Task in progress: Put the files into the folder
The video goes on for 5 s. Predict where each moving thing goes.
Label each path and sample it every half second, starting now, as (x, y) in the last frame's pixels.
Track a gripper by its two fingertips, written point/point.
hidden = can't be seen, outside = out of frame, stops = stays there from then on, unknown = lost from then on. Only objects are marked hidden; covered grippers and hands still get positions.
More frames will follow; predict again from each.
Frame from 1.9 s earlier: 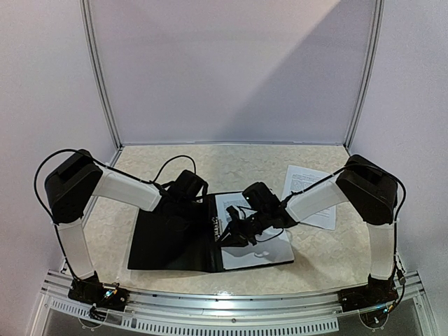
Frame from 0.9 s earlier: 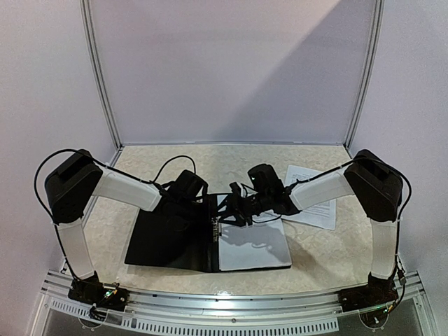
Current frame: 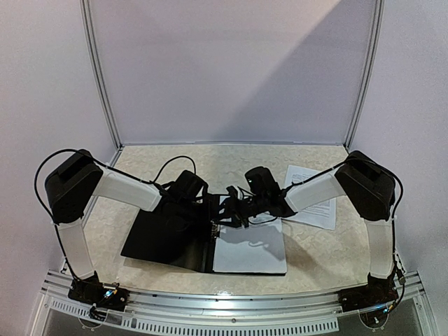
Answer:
robot's left gripper: (213, 220)/(213, 220) (213, 220)/(213, 220) (213, 220)/(213, 220) (213, 220)/(213, 220) (213, 220)/(213, 220) (213, 220)/(213, 220) (213, 220)/(213, 220) (214, 220)/(214, 220) (214, 220)/(214, 220) (214, 220)/(214, 220) (200, 206)/(212, 205)
robot's right gripper: (211, 216)/(215, 221) (210, 221)/(212, 224) (209, 226)/(210, 228) (207, 230)/(208, 231) (212, 237)/(212, 237) (213, 242)/(213, 242) (214, 243)/(214, 243) (213, 245)/(213, 245) (211, 241)/(211, 241) (210, 239)/(213, 243) (212, 235)/(219, 241)

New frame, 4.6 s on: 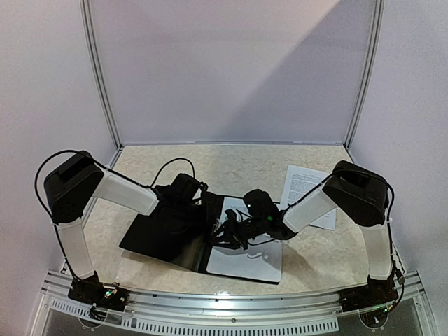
black folder with clipped pages: (206, 234) (207, 234) (207, 234) (205, 227) (200, 214) (197, 205) (201, 212) stops
robot's left gripper: (213, 220)/(214, 220) (194, 191)/(211, 190) (132, 216)/(158, 214) (125, 243)/(150, 236) (127, 246)/(148, 238) (129, 229)/(154, 227) (129, 240)/(153, 236) (150, 196)/(182, 200) (159, 150)/(185, 152) (146, 165)/(168, 166) (150, 181)/(167, 181)
robot's right gripper: (210, 239)/(214, 243) (214, 232)/(222, 239) (269, 239)/(287, 245) (276, 241)/(295, 246) (237, 202)/(254, 207) (238, 191)/(259, 196) (246, 206)/(270, 205) (268, 222)/(293, 220) (287, 234)/(310, 233) (275, 246)/(287, 242) (249, 234)/(261, 229)

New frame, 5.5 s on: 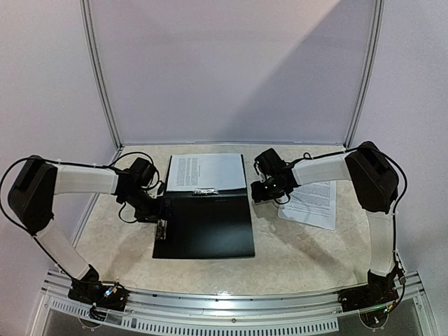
black folder with clipped pages: (205, 209) (211, 209) (211, 209) (211, 208) stops
robot's left gripper: (158, 221)/(175, 219) (151, 217)/(170, 213) (155, 233)/(173, 230) (174, 246)/(192, 245) (168, 219)/(189, 218) (164, 205)/(182, 204) (169, 217)/(184, 217) (173, 224)/(187, 225) (167, 211)/(185, 211) (163, 205)/(181, 205) (166, 205)/(184, 206)
robot's right gripper: (252, 197)/(265, 194) (264, 207)/(280, 204) (265, 224)/(279, 221) (265, 219)/(278, 216) (238, 221)/(249, 218) (237, 235)/(247, 233) (241, 239)/(249, 237) (243, 243)/(251, 242) (205, 198)/(217, 207) (203, 140)/(191, 173) (212, 119)/(191, 155)

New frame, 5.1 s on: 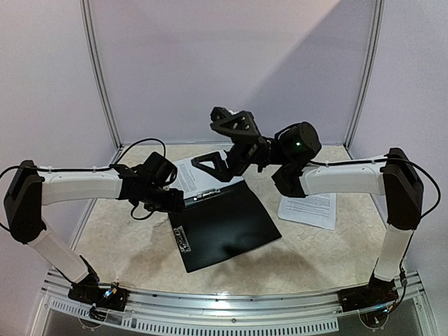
robot's left gripper: (165, 205)/(184, 206) (161, 198)/(179, 199) (144, 208)/(171, 209) (153, 217)/(165, 216) (166, 221)/(172, 220) (171, 224)/(176, 223) (174, 226)/(179, 225) (172, 223)/(178, 223) (176, 219)/(180, 219) (178, 225)/(181, 225) (180, 224)/(183, 224)
robot's right gripper: (212, 128)/(193, 163) (203, 182)/(211, 187) (207, 229)/(229, 210) (192, 228)/(200, 223) (181, 249)/(185, 248) (180, 250)/(184, 250) (182, 253)/(186, 253) (183, 252)/(188, 252) (187, 250)/(191, 250) (187, 245)/(190, 246) (186, 245)/(189, 246)

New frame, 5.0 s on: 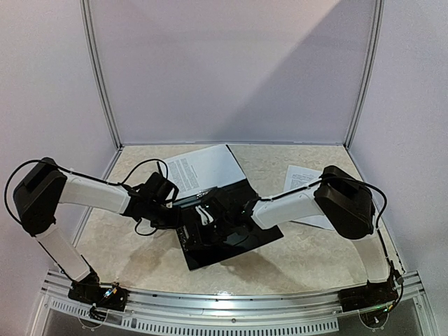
black folder with clipped pages: (216, 207) (216, 207) (218, 209) (218, 207) (232, 213) (232, 225) stops
robot's left gripper: (180, 224)/(183, 224) (181, 223)/(184, 223) (182, 222)/(185, 222) (181, 225)/(184, 225) (172, 211)/(182, 211) (168, 200)/(180, 201) (166, 240)/(183, 243) (176, 256)/(192, 260) (186, 275)/(200, 282) (165, 228)/(178, 230) (171, 235)/(181, 236)
robot's right gripper: (186, 246)/(189, 246) (187, 248)/(187, 248) (188, 248)/(188, 248) (196, 248)/(197, 248) (177, 228)/(184, 230) (201, 224)/(210, 225) (264, 232)/(290, 233) (255, 230)/(280, 228) (255, 223)/(281, 218) (217, 222)/(245, 206) (182, 249)/(193, 242)

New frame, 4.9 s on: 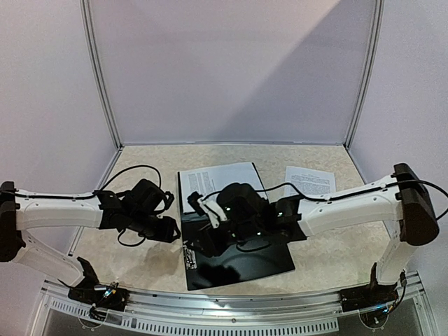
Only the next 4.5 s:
robot's left gripper: (170, 234)/(180, 235) (178, 238)/(185, 238) (181, 239)/(186, 240) (185, 240)/(188, 240) (187, 239)/(187, 239) stops
robot's right gripper: (188, 244)/(199, 237) (185, 266)/(194, 263) (188, 267)/(195, 265) (191, 265)/(195, 264) (190, 264)/(195, 264) (191, 263)/(194, 263) (191, 261)/(192, 261) (190, 263)/(192, 263) (191, 263)/(191, 263) (195, 264)/(196, 264)

